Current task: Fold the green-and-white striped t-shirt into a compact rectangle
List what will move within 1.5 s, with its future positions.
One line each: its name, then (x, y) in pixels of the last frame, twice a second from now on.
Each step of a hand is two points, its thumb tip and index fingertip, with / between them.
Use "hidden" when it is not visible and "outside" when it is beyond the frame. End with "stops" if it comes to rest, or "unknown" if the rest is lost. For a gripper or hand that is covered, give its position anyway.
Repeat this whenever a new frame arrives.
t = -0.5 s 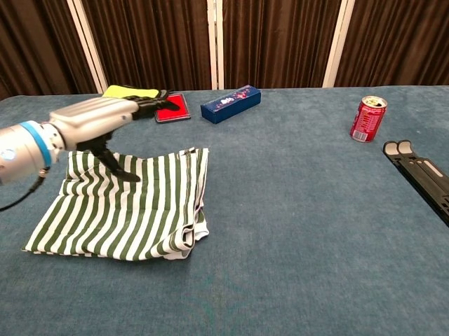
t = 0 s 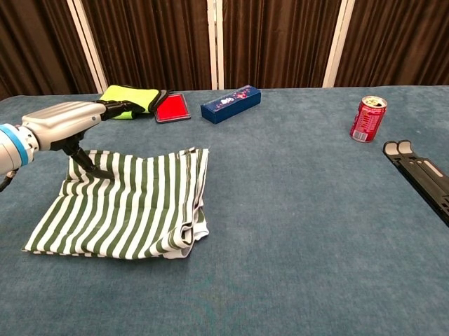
five-fingered robot hand: (113, 176)/(143, 110) (101, 176)/(125, 116) (72, 132)/(93, 57) outside

